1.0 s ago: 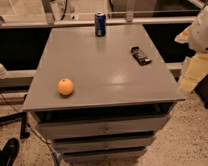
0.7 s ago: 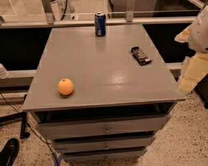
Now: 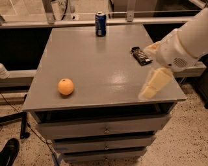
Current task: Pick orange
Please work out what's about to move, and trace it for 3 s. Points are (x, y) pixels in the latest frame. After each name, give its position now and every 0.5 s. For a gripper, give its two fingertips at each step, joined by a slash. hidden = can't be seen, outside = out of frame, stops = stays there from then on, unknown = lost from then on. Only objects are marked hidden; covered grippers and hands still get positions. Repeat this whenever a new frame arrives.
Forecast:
robot gripper: (142, 97)/(145, 51) (103, 98)/(113, 55) (78, 100)/(92, 60) (59, 105)/(76, 65) (51, 101)/(67, 70) (53, 94)/(62, 77) (57, 91)/(63, 78)

